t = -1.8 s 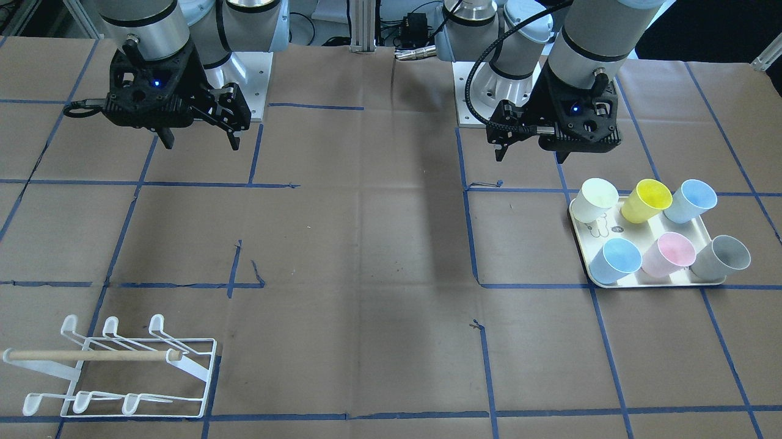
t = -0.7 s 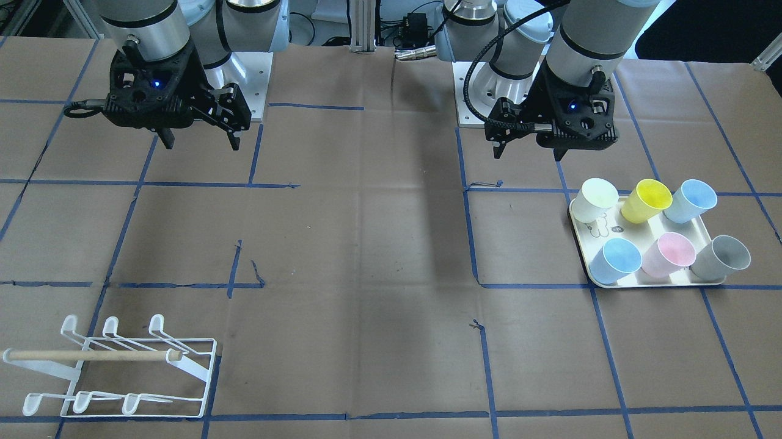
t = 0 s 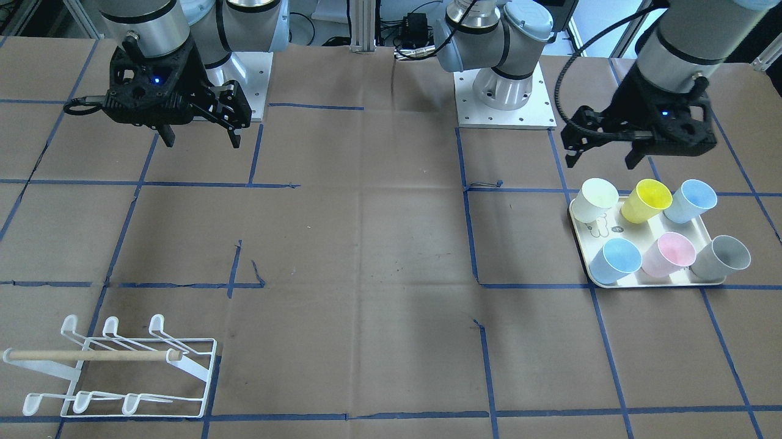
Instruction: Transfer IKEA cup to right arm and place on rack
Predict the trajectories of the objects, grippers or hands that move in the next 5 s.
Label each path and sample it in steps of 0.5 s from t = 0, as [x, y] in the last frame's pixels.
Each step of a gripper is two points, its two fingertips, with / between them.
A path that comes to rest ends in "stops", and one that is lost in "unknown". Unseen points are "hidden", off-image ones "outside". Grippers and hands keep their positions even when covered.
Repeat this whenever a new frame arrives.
light blue cup: [615, 260] [615, 260] [615, 260] [615, 260] [615, 260] [615, 260] [615, 260] [623, 253] [622, 243] [586, 232] [548, 226]
robot's left gripper: [624, 165]/[570, 164] [688, 175]/[637, 173] [678, 209]/[630, 208] [640, 235]/[595, 234] [625, 249]/[582, 248] [621, 254]/[580, 253] [616, 256]/[586, 255] [608, 254]/[606, 254] [625, 231]/[624, 231] [602, 208]/[601, 207] [531, 205]/[530, 204]
robot's right gripper: [235, 143]/[176, 143] [233, 142]/[174, 141] [234, 141]/[175, 141] [235, 145]/[176, 144] [235, 147]/[176, 146] [233, 173]/[172, 173] [252, 209]/[199, 205] [273, 213]/[238, 209] [289, 194]/[273, 200] [305, 170]/[300, 192] [308, 167]/[311, 190]

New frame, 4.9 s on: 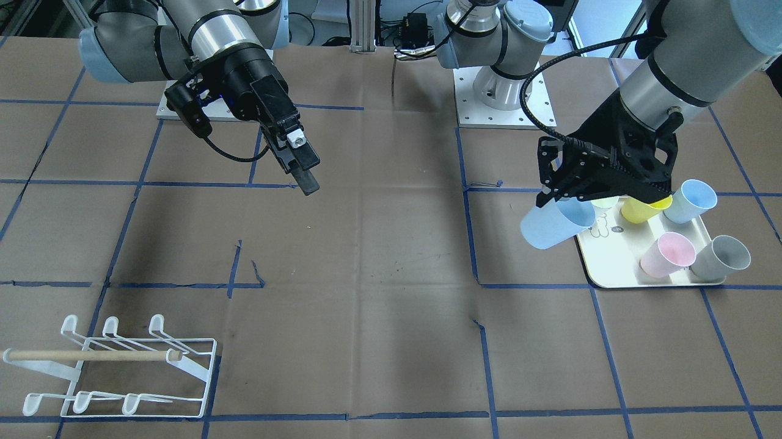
light blue cup: [557, 223] [505, 240] [462, 238] [425, 220] [393, 205] [391, 203] stops
robot's left gripper: [543, 205]/[542, 204] [487, 221]/[485, 220] [453, 222]/[452, 221] [413, 202]/[412, 201] [384, 182]/[383, 181] [381, 181]/[380, 180] stops
robot's right gripper: [310, 167]/[312, 190] [284, 188]/[291, 205] [289, 216]/[294, 220] [312, 218]/[317, 216] [327, 220]/[330, 213] [339, 219]/[341, 209] [350, 214]/[350, 204] [363, 211]/[361, 201] [377, 209]/[371, 199] [380, 211]/[374, 200] [381, 213]/[377, 206]

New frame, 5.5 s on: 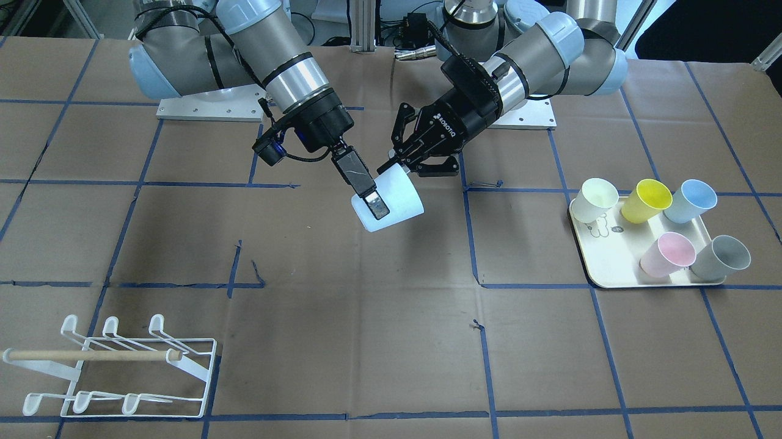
light blue cup: [389, 199] [385, 202] [347, 231] [308, 261] [230, 306] [173, 338] [117, 371] [92, 391] [103, 395] [114, 399] [118, 400]
robot's left gripper: [381, 178]/[379, 175] [393, 188]/[375, 165] [451, 207]/[409, 164] [516, 236]/[467, 200] [569, 252]/[515, 238] [563, 179]/[510, 179] [564, 156]/[510, 158] [565, 152]/[511, 153] [587, 142]/[534, 141] [632, 130]/[583, 125] [641, 133]/[596, 129]
robot's right gripper: [382, 213]/[377, 205] [382, 213]/[377, 206] [368, 223]/[363, 217] [304, 271]/[298, 271] [226, 317]/[207, 318] [153, 353]/[115, 357] [108, 382]/[62, 386] [96, 401]/[51, 402] [106, 407]/[61, 408] [127, 407]/[83, 408] [134, 407]/[90, 409]

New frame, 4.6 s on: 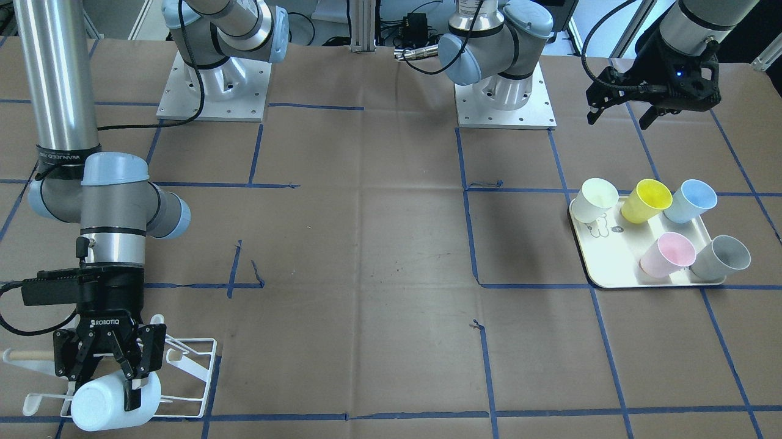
light blue cup: [116, 400] [119, 400] [135, 408] stops
white cup: [595, 200] [595, 200] [595, 200] [595, 200] [595, 201] [595, 202] [618, 205] [642, 208] [598, 226] [543, 247] [490, 241]
robot's left gripper: [638, 127]/[590, 123] [639, 136]/[595, 132] [626, 167]/[584, 163] [609, 188]/[569, 186] [600, 192]/[562, 188] [589, 194]/[573, 193] [602, 197]/[601, 197] [627, 195]/[626, 195] [613, 201]/[612, 200] [538, 219]/[537, 218] [463, 240]/[462, 238]
robot's right gripper: [130, 407]/[85, 409] [134, 407]/[90, 408] [142, 400]/[79, 403] [122, 390]/[52, 394] [108, 358]/[29, 365] [189, 315]/[116, 328] [221, 251]/[172, 266] [255, 202]/[225, 223] [267, 196]/[254, 214] [264, 199]/[263, 211] [266, 201]/[272, 209]

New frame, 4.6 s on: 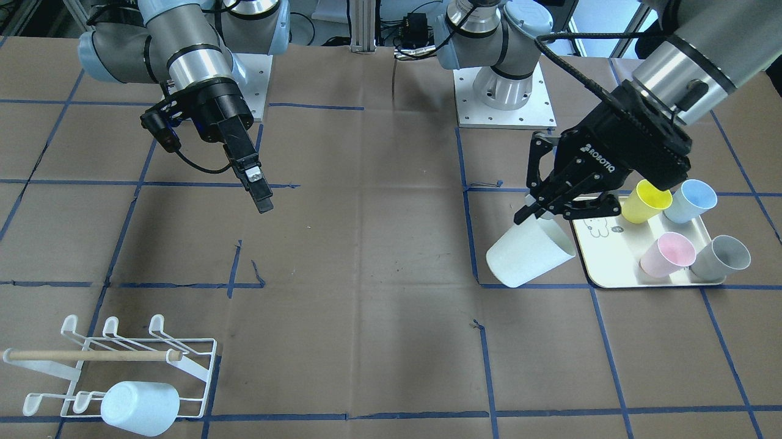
white cup: [530, 251] [479, 238] [428, 226] [377, 213] [373, 209] [368, 204] [363, 200] [363, 199] [364, 197] stops
robot's left gripper: [521, 223]/[520, 222] [447, 240]/[445, 239] [390, 215]/[389, 214] [371, 188]/[370, 186] [359, 176]/[358, 174] [359, 175]/[358, 173] [359, 175]/[358, 174] [359, 174]/[358, 173] [359, 173]/[358, 172] [362, 175]/[355, 165] [389, 192]/[353, 143]
robot's right gripper: [264, 199]/[266, 210] [268, 202]/[274, 209] [278, 203]/[286, 206] [301, 197]/[310, 199] [327, 188]/[332, 190] [332, 188]/[336, 190] [345, 195]/[347, 196] [350, 206]/[351, 206] [355, 213]/[355, 212] stops

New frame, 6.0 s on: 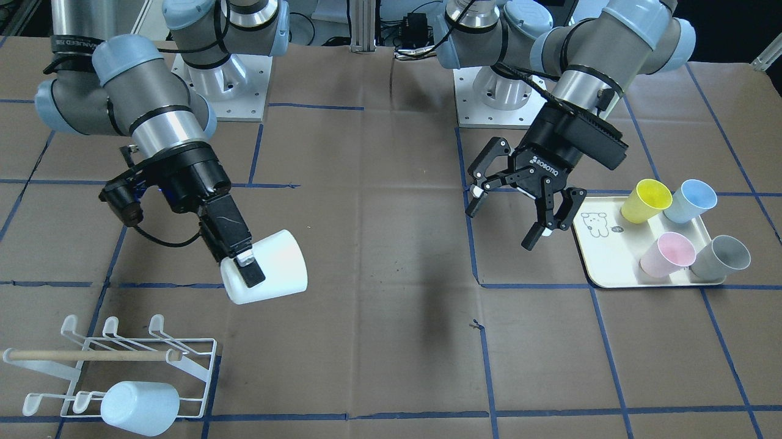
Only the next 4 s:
white cup: [265, 267] [180, 308] [95, 350] [12, 390] [17, 400] [23, 409] [29, 410] [37, 406] [44, 402]
robot's left gripper: [522, 247]/[471, 218] [569, 216]/[516, 212] [567, 164]/[514, 167] stops
robot's right gripper: [258, 280]/[252, 286] [156, 315]/[134, 321] [71, 356]/[28, 363] outside outside [9, 431]/outside [26, 417]/outside [21, 406]/outside [3, 380]/outside

